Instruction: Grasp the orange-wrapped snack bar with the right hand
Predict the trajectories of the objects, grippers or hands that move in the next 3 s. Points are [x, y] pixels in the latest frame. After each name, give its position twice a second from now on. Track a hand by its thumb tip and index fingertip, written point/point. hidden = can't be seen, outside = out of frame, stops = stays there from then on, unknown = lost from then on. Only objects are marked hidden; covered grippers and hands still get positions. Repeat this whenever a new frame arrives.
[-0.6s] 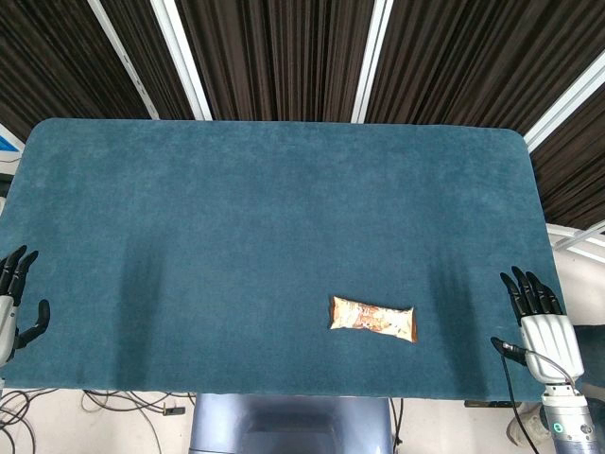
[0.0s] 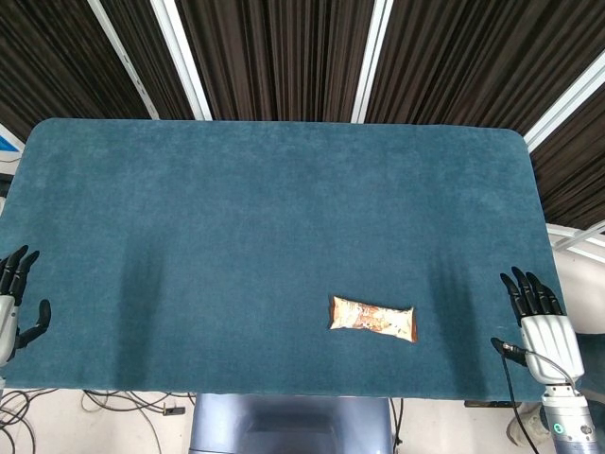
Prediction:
right hand: [493, 340]/[501, 274] [485, 346]/[492, 279] [439, 350]/[428, 282] [393, 349]/[380, 291] [373, 340]/[366, 300] [371, 327]/[370, 295] [370, 321]/[371, 286]

